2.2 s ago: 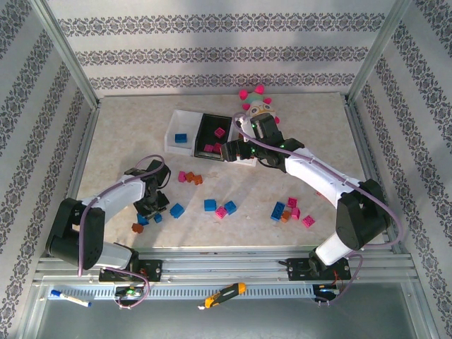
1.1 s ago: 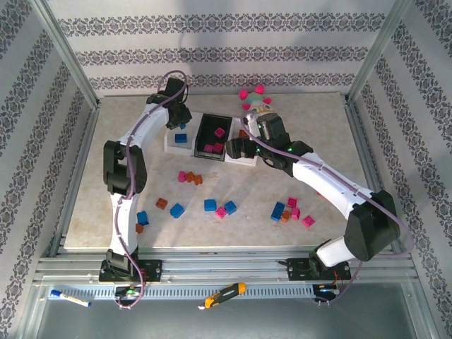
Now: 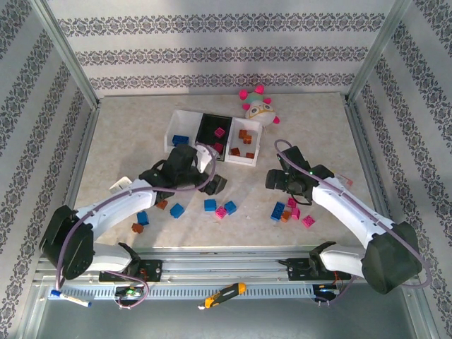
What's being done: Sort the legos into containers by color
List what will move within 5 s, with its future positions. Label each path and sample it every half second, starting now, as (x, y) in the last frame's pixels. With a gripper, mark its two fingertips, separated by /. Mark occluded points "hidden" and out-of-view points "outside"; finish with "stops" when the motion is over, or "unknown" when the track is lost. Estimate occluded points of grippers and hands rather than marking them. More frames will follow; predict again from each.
pink lego brick: (292, 202) (292, 202) (290, 203) hidden hidden hidden (212, 129) stops
blue lego brick: (177, 210) (177, 210) (177, 210) (177, 210) (177, 210) (177, 210) (177, 210) (177, 210) (178, 211) (178, 185) (178, 152)
robot's left gripper: (205, 165)/(224, 179) (210, 170)/(226, 189) (206, 167)/(223, 186) (185, 159)/(206, 175) (188, 165)/(208, 180) (179, 167)/(201, 178) (156, 178)/(182, 175) (159, 207)/(176, 191) (170, 218)/(183, 207) (177, 195)/(185, 188) (170, 147)/(178, 140)
robot's right gripper: (272, 181)/(295, 186) (282, 196)/(300, 200) (286, 199)/(293, 200) (281, 178)/(287, 179) (234, 137)/(240, 138) (202, 118)/(215, 119) (215, 130)/(233, 130) (233, 152)/(252, 150) (237, 158)/(256, 156) (234, 160)/(254, 156) (225, 160)/(247, 155)

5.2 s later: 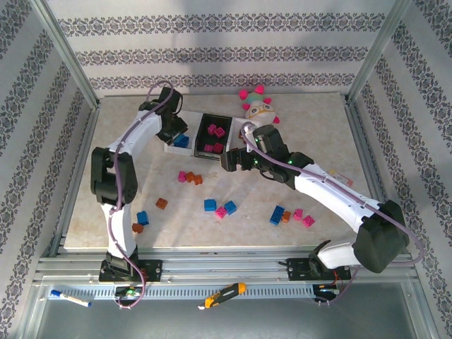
blue lego brick: (178, 138) (190, 129) hidden (192, 127) stops
pink lego brick: (298, 214) (298, 214) (298, 214) (298, 214) hidden hidden hidden hidden (219, 137) stops
robot's left gripper: (173, 140)/(181, 133) (170, 135)/(190, 123) (190, 143)/(213, 147) (227, 168)/(239, 189) (231, 170)/(241, 193) (233, 168)/(243, 191) (228, 170)/(239, 192) (205, 166)/(222, 186) (189, 164)/(211, 179) (209, 163)/(226, 183) (237, 165)/(245, 188)
robot's right gripper: (223, 158)/(245, 153) (229, 157)/(252, 154) (270, 179)/(293, 184) (295, 201)/(308, 207) (292, 210)/(301, 214) (291, 211)/(301, 215) (292, 199)/(296, 200) (240, 144)/(244, 145) (215, 130)/(222, 130) (237, 136)/(253, 136) (300, 181)/(318, 189)

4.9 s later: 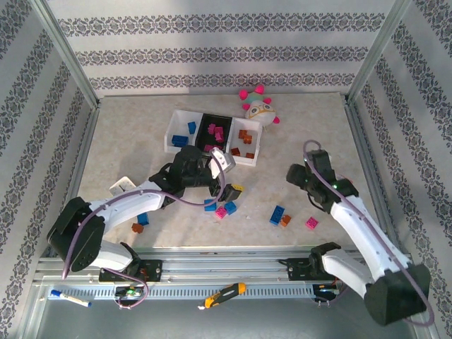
pink lego brick: (311, 223) (311, 223) (307, 224) (305, 216) hidden (214, 135) (213, 141) stops
orange lego brick: hidden (162, 203) (162, 203) hidden hidden hidden hidden hidden hidden (167, 198) (191, 166)
robot's left gripper: (234, 164)/(243, 187) (241, 168)/(246, 193) (242, 171)/(245, 197) (233, 174)/(239, 199) (201, 166)/(219, 186) (184, 162)/(207, 177) (164, 163)/(191, 164) (142, 195)/(162, 179) (152, 208)/(164, 192) (159, 204)/(164, 196) (175, 166)/(180, 160)
robot's right gripper: (293, 172)/(311, 179) (303, 209)/(320, 220) (304, 218)/(312, 223) (299, 202)/(304, 205) (245, 146)/(250, 148) (213, 126)/(222, 127) (215, 130)/(232, 130) (222, 140)/(240, 139) (220, 143)/(239, 142) (220, 143)/(239, 142) (230, 142)/(250, 141)

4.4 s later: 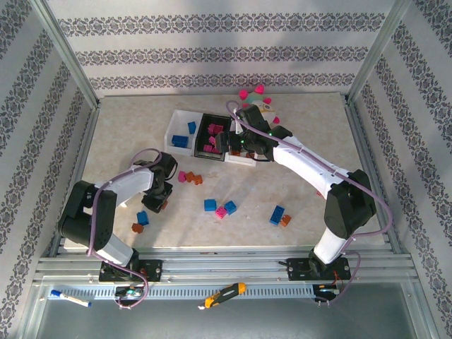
orange lego brick: (162, 204) (186, 173) (212, 145) (239, 139) (245, 147) (246, 148) (246, 148) (246, 148) hidden hidden hidden
long blue lego brick: (277, 215) (277, 215) (277, 215) (277, 215) (277, 215) (277, 215) (277, 215) (271, 203) (241, 166) (212, 143) (193, 136)
robot's left gripper: (157, 208)/(163, 199) (169, 173)/(174, 167) (209, 145)/(215, 140) (231, 137)/(240, 130) (215, 143)/(235, 134) (211, 159)/(229, 171) (222, 162)/(234, 183) (217, 164)/(232, 182) (200, 159)/(219, 167) (176, 159)/(198, 163) (164, 166)/(188, 169)
robot's right gripper: (220, 143)/(239, 142) (226, 142)/(245, 141) (253, 145)/(273, 148) (266, 146)/(285, 151) (264, 167)/(284, 172) (268, 195)/(288, 201) (272, 207)/(285, 212) (272, 203)/(278, 205) (241, 154)/(247, 156) (197, 127)/(202, 127) (181, 114)/(186, 114)

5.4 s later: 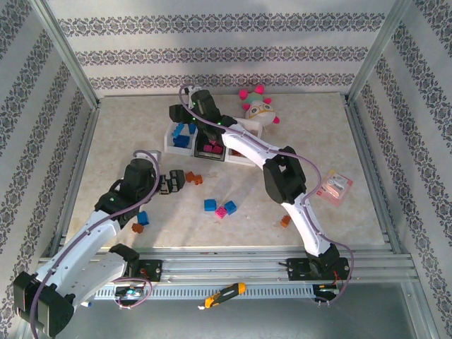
blue lego brick: (143, 218) (143, 218) (143, 218) (144, 219) (146, 214) (157, 177) hidden (189, 131) stops
robot's left gripper: (156, 174)/(180, 174) (135, 199)/(159, 191) (136, 212)/(157, 204) (138, 219)/(152, 215) (142, 212)/(149, 210) (156, 166)/(162, 164) (174, 125)/(180, 124) (168, 119)/(190, 118) (149, 148)/(175, 145) (140, 179)/(165, 175) (142, 180)/(168, 177)
robot's right gripper: (174, 108)/(188, 107) (191, 123)/(208, 120) (199, 136)/(215, 132) (199, 137)/(216, 133) (202, 137)/(219, 133) (208, 141)/(226, 137) (210, 142)/(231, 138) (224, 154)/(247, 151) (219, 187)/(242, 180) (223, 205)/(237, 199) (228, 204)/(234, 202)

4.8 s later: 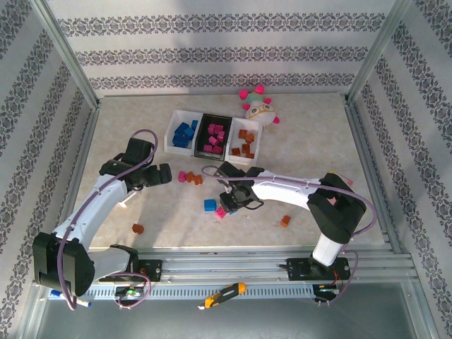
blue lego brick: (232, 208) hidden hidden (186, 137) (186, 138) (186, 138) (186, 138) (186, 138) (186, 138) (186, 138) hidden
orange lego brick: (138, 229) (138, 229) (138, 229) (138, 229) (138, 229) (138, 229) (141, 230) (143, 230) (145, 222) (162, 172) (216, 146)
robot's left gripper: (139, 180)/(165, 175) (152, 173)/(175, 181) (158, 175)/(179, 187) (148, 179)/(172, 182) (125, 204)/(148, 188) (130, 223)/(143, 204) (134, 233)/(144, 218) (139, 235)/(147, 220) (144, 228)/(148, 220) (160, 178)/(165, 172) (214, 141)/(221, 137)
robot's right gripper: (228, 206)/(234, 203) (212, 177)/(217, 175) (181, 133)/(186, 132) (172, 123)/(189, 120) (184, 139)/(205, 131) (195, 152)/(215, 143) (197, 151)/(218, 142) (197, 151)/(218, 143) (200, 152)/(221, 144) (221, 145)/(245, 140) (255, 148)/(281, 148)

